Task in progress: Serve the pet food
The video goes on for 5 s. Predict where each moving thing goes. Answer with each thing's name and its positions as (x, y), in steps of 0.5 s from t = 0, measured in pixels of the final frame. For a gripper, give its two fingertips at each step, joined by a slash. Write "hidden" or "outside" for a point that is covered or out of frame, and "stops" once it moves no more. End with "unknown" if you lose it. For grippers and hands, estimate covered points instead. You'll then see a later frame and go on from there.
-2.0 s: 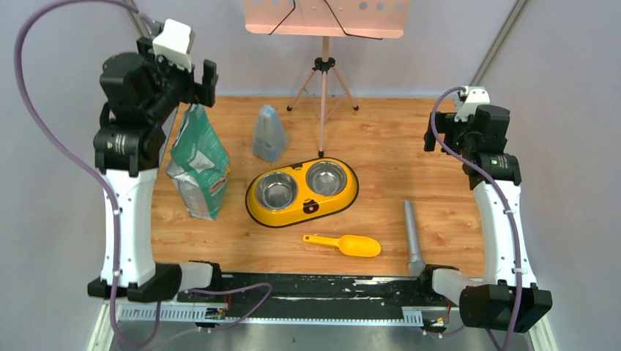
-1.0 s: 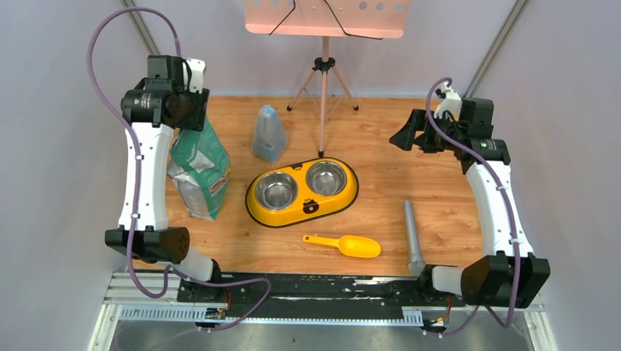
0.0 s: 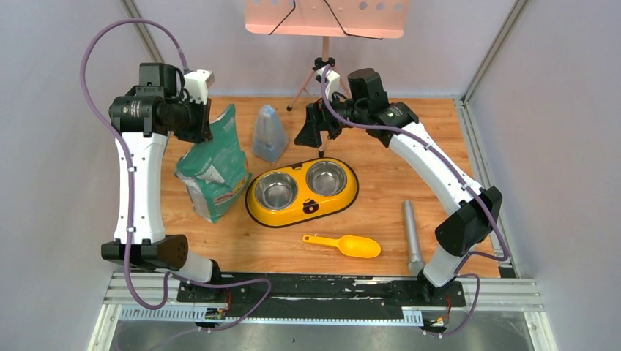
green pet food bag: (214, 169) (226, 169) (236, 170) stops
robot's left gripper: (213, 137)/(213, 137) (226, 128)/(226, 128) (230, 109)/(250, 106) (203, 97)/(217, 97) (220, 107)/(224, 106) (226, 115)/(231, 114) (228, 118)/(229, 118) stops
robot's right gripper: (295, 142)/(311, 129) (288, 139)/(305, 126) (266, 128)/(284, 114) (235, 112)/(252, 105) (219, 119)/(238, 113) (223, 115)/(235, 112) (224, 117)/(235, 115) (225, 119)/(235, 117) (229, 119)/(230, 119) stops

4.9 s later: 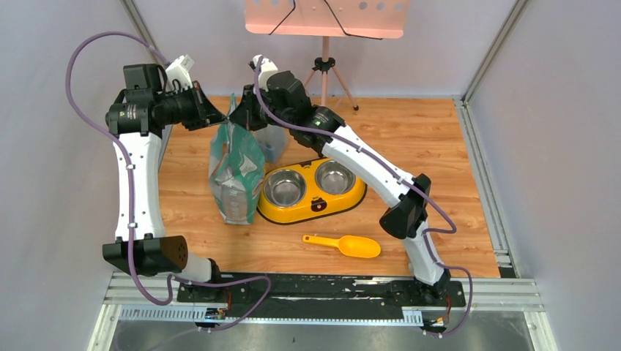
robot's left gripper: (227, 119)/(227, 119) (228, 120)/(228, 120) (233, 121)/(233, 121) (226, 120)/(226, 120) (231, 121)/(231, 121) (232, 121)/(232, 121) (231, 121)/(231, 121) (224, 121)/(224, 121) (219, 118)/(231, 117) (247, 116)/(259, 113) (252, 117)/(261, 115)
robot's right gripper: (232, 117)/(233, 117) (228, 120)/(239, 117) (235, 115)/(240, 115) (242, 116)/(243, 115) (234, 125)/(237, 123) (232, 133)/(236, 131) (228, 128)/(230, 127) (233, 125)/(234, 125) (258, 119)/(259, 118) (255, 121)/(256, 121) (254, 124)/(255, 123)

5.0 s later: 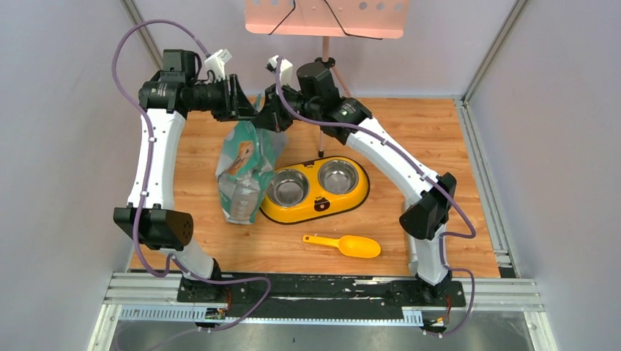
robot's left gripper: (253, 117)/(261, 116) (253, 119)/(253, 119) (242, 120)/(242, 120) (250, 118)/(250, 118) (253, 117)/(253, 117) (253, 116)/(253, 116) (253, 114)/(254, 114) (254, 113)/(256, 112) (247, 117)/(250, 117) (238, 117)/(243, 116) (238, 117)/(240, 117)
robot's right gripper: (254, 124)/(255, 123) (253, 126)/(254, 125) (283, 111)/(284, 111) (260, 122)/(265, 117) (246, 130)/(251, 126) (247, 122)/(250, 120) (247, 124)/(250, 122) (248, 126)/(250, 125) (250, 126)/(251, 125) stops

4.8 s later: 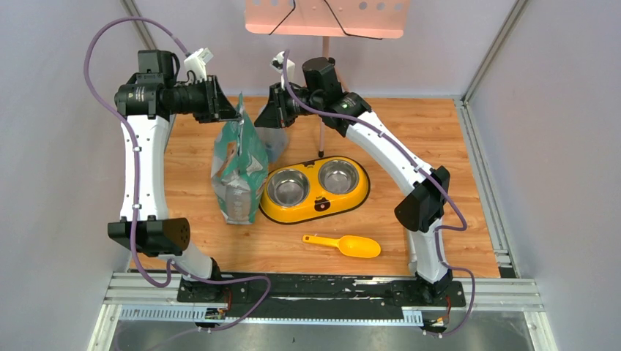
robot's left gripper: (238, 117)/(241, 116) (235, 117)/(237, 116) (240, 114)/(240, 114) (239, 114)/(239, 114) (225, 110)/(236, 108) (231, 119)/(234, 118) (232, 120)/(234, 120) (233, 120)/(234, 120) (233, 120)/(234, 120) (233, 121)/(234, 120) (226, 115)/(239, 112)
robot's right gripper: (254, 125)/(256, 124) (249, 126)/(255, 122) (238, 125)/(242, 123) (238, 122)/(243, 120) (237, 129)/(241, 128) (244, 119)/(247, 119) (238, 122)/(241, 122) (236, 122)/(239, 122) stops

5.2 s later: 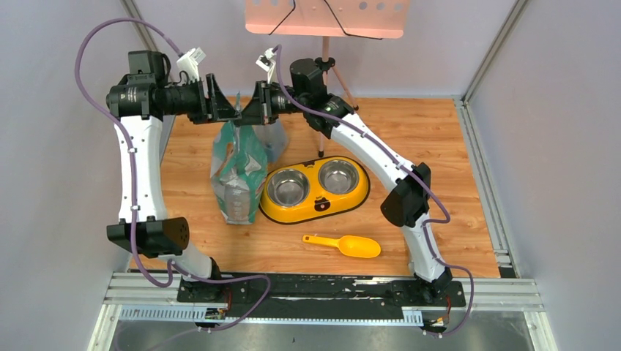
green pet food bag: (239, 168) (239, 168) (239, 168) (241, 167) (242, 160) (239, 159) (238, 158) (238, 156) (234, 155) (227, 155) (229, 157)
robot's left gripper: (230, 118)/(242, 116) (231, 131)/(235, 131) (230, 136)/(235, 136) (242, 139)/(242, 139) (221, 128)/(221, 128) (222, 121)/(222, 121) (223, 118)/(223, 118) (226, 119)/(226, 119) (210, 113)/(210, 113) (190, 101)/(201, 103) (203, 91)/(225, 97)
robot's right gripper: (235, 122)/(236, 122) (236, 122)/(236, 121) (237, 122)/(237, 122) (240, 122)/(240, 122) (286, 111)/(286, 110) (248, 106)/(266, 93) (253, 135)/(277, 121) (272, 117)/(292, 101) (344, 139)/(364, 130) (341, 151)/(358, 141) (338, 152)/(353, 143)

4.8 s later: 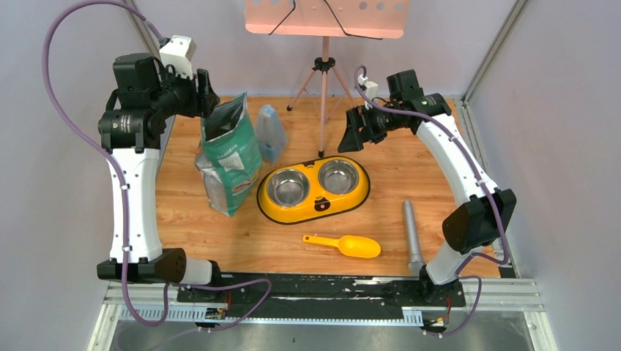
yellow plastic scoop: (348, 245) (348, 245) (349, 244) (350, 242) (349, 174) (359, 100) (344, 62) (338, 49) (337, 44) (336, 40) (333, 41)
robot's left gripper: (199, 94)/(219, 98) (219, 84)/(243, 99) (201, 91)/(230, 103) (188, 99)/(220, 111) (219, 77)/(244, 93) (273, 67)/(294, 94) (329, 69)/(345, 90) (325, 59)/(334, 68) (322, 50)/(323, 52) (316, 43)/(316, 43) (311, 40)/(311, 40)
robot's right gripper: (338, 151)/(355, 142) (337, 190)/(342, 174) (315, 246)/(315, 223) (319, 246)/(321, 237) (314, 176)/(317, 170) (348, 69)/(355, 66) (350, 15)/(359, 16) (347, 7)/(355, 10) (345, 11)/(352, 15) (346, 19)/(353, 24) (336, 26)/(342, 30)

